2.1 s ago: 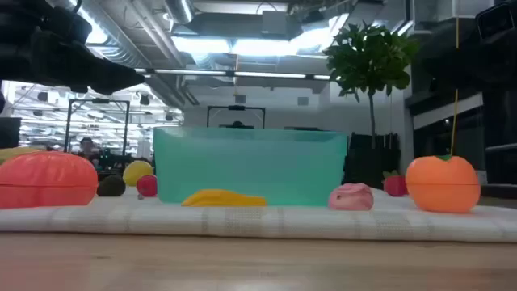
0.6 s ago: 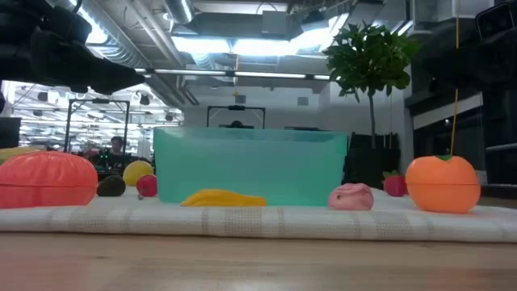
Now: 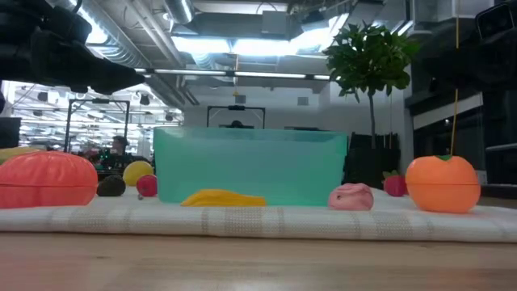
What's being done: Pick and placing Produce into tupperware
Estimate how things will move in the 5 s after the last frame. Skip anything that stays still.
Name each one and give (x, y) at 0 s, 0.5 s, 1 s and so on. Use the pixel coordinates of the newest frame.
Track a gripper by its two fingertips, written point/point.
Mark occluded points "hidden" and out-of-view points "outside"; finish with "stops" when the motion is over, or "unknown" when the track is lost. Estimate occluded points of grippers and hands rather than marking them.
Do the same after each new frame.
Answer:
robot's left gripper: (144, 81)/(134, 76) (144, 81)/(134, 76) (144, 79)/(136, 78) (144, 78)/(136, 80) (144, 43)/(141, 39) (145, 56)/(136, 44) (157, 70)/(151, 63) (166, 108)/(161, 103) (166, 120)/(162, 117) stops
robot's right gripper: (440, 57)/(423, 63) (440, 57)/(423, 63) (440, 56)/(423, 62) (436, 54)/(420, 61) (436, 53)/(420, 63) (429, 52)/(415, 63) (412, 58)/(405, 66) (414, 96)/(407, 101) (410, 124)/(408, 125) (412, 145)/(407, 142) (410, 172)/(409, 169)

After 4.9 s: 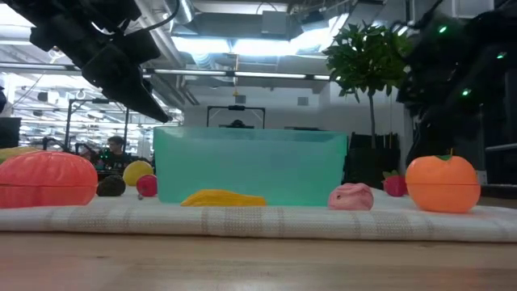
small red berry: hidden hidden hidden hidden hidden hidden (392, 164) (392, 125) (394, 99) (395, 84) (395, 82)
robot's left gripper: (167, 120)/(163, 118) (167, 120)/(163, 118) (167, 120)/(163, 117) (166, 120)/(163, 117) (166, 120)/(163, 117) (166, 120)/(163, 117) (166, 120)/(163, 117) (166, 120)/(163, 117) (167, 120)/(163, 117) (173, 113)/(170, 110) (180, 95)/(174, 90)
robot's right gripper: (409, 168)/(409, 165) (401, 169)/(401, 168) (396, 181)/(392, 178) (400, 199)/(395, 195) (397, 199)/(393, 195) (397, 199)/(395, 197) (391, 168)/(390, 168) (389, 120)/(388, 122) (385, 104)/(382, 108) (394, 80)/(387, 85) (395, 73)/(388, 79)

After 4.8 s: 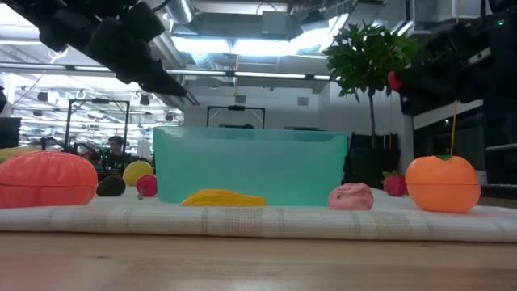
small red berry: (396, 81) (393, 84) (352, 85) (310, 85) (281, 97) (272, 111) hidden hidden hidden hidden hidden
robot's left gripper: (185, 93)/(179, 88) (165, 83)/(158, 77) (156, 77)/(148, 70) (156, 77)/(148, 70) (156, 77)/(148, 70) (156, 79)/(148, 71) (156, 79)/(148, 72) (156, 79)/(148, 72) (156, 80)/(148, 73) (154, 86)/(146, 80) (154, 87)/(146, 79)
robot's right gripper: (394, 75)/(387, 80) (391, 79)/(384, 84) (360, 75)/(356, 79) (304, 86)/(302, 90) (265, 97)/(264, 100) (272, 106)/(271, 110) (256, 137)/(256, 139) (253, 160)/(251, 161) (247, 150)/(244, 154) (253, 121)/(249, 128) (278, 84)/(271, 94)

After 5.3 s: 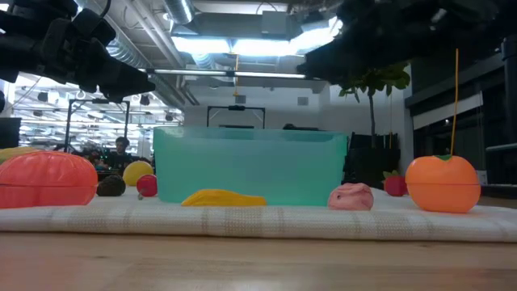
robot's left gripper: (154, 88)/(147, 80) (154, 88)/(147, 80) (156, 89)/(150, 83) (156, 99)/(150, 91) (147, 108)/(146, 99) (147, 119)/(155, 112) (148, 118)/(160, 118) (148, 120)/(158, 122) (149, 120)/(160, 121) (131, 124)/(154, 123) (118, 136)/(139, 138)
robot's right gripper: (308, 59)/(299, 70) (342, 87)/(333, 95) (342, 87)/(333, 95) (342, 87)/(333, 95) (336, 82)/(331, 90) (342, 84)/(333, 93) (343, 92)/(335, 99) stops

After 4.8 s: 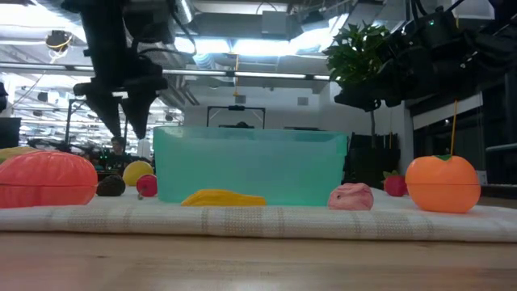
yellow lemon: (138, 174) (138, 174) (138, 174) (138, 174) (138, 174) (138, 174) (138, 174) (145, 159) (146, 115) (143, 89) (146, 75)
robot's left gripper: (118, 135)/(140, 137) (129, 136)/(152, 135) (129, 154)/(153, 152) (130, 170)/(154, 167) (130, 183)/(154, 183) (131, 180)/(155, 180) (134, 182)/(151, 181) (137, 177)/(151, 176) (150, 118)/(159, 113) (147, 101)/(150, 95) (160, 81)/(152, 69)
robot's right gripper: (343, 92)/(335, 99) (343, 92)/(335, 99) (343, 92)/(335, 99) (344, 92)/(335, 99) (343, 92)/(335, 99) (344, 92)/(335, 99) (344, 92)/(335, 99) (344, 92)/(335, 99) (344, 92)/(335, 100) (344, 92)/(335, 100) (348, 81)/(336, 91)

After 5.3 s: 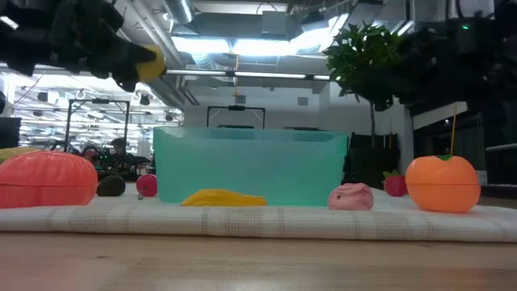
yellow lemon: (149, 63) (148, 61) (160, 69) (192, 79) (211, 89) (222, 98) (220, 108) hidden hidden hidden (284, 178)
robot's left gripper: (165, 67)/(156, 56) (163, 62)/(153, 51) (175, 73)/(168, 62) (212, 86)/(209, 78) (230, 90)/(227, 81) (232, 108)/(231, 100) (224, 112)/(224, 106) (233, 144)/(232, 139) (235, 151)/(234, 145) (244, 137)/(241, 131) (216, 93)/(210, 85)
robot's right gripper: (360, 75)/(349, 86) (360, 71)/(349, 83) (355, 80)/(347, 91) (355, 80)/(347, 91) (355, 81)/(347, 91) (355, 84)/(347, 95) (355, 84)/(347, 96) (355, 85)/(347, 96) (355, 88)/(347, 98) stops

